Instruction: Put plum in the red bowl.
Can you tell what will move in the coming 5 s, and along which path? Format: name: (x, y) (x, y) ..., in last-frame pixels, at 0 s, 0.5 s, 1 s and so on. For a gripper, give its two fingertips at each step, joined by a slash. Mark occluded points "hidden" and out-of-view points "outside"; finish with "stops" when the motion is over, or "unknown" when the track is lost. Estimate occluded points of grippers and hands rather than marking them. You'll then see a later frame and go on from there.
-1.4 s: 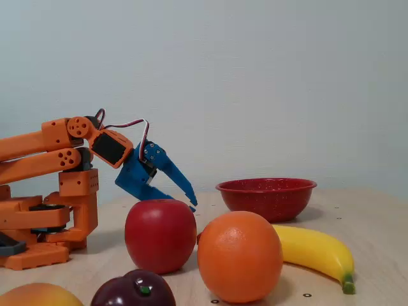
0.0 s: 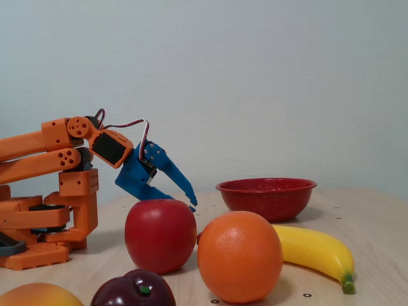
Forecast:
gripper: (186, 239)/(186, 239) (186, 239)/(186, 239) (186, 239)/(186, 239) (186, 239)/(186, 239) (186, 239)/(186, 239) (172, 231)/(172, 231) (176, 178)/(176, 178) (174, 144)/(174, 144) (178, 127)/(178, 127) (158, 139)/(158, 139) (110, 171)/(110, 171)

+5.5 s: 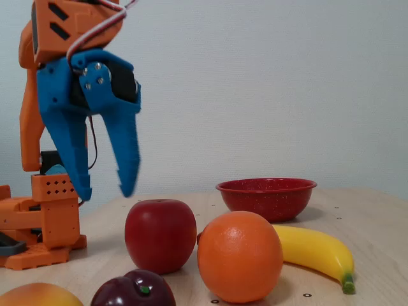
gripper: (90, 202)/(121, 199) (75, 221)/(124, 226) (88, 251)/(135, 272) (121, 271)/(183, 293) (121, 270)/(185, 292) (95, 289)/outside (98, 303)/outside outside outside outside outside

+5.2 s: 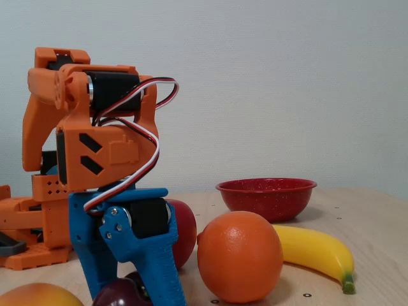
dark purple plum: (134, 305) (127, 303) (199, 177) (259, 95) (267, 90) (249, 113) (240, 144) (256, 166) (274, 175) (271, 184) (263, 194)
gripper: outside outside (177, 213)/(240, 200) (254, 127)/(304, 99) (260, 117)/(295, 93) (239, 142)/(267, 126) (224, 158)/(249, 147) (248, 188)/(270, 175) (272, 192)/(289, 175) (272, 195)/(292, 175) (268, 187)/(287, 169)

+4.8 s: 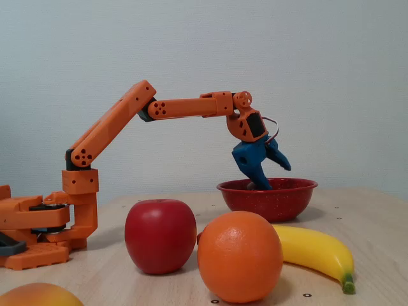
gripper: (270, 196)/(290, 177) (271, 146)/(289, 128) (247, 118)/(247, 118) (213, 121)/(213, 121) (179, 129)/(179, 129) (219, 178)/(219, 178) (205, 217)/(205, 217) (200, 223)/(200, 223) (187, 237)/(187, 237) (167, 253)/(167, 253) (149, 254)/(149, 254)

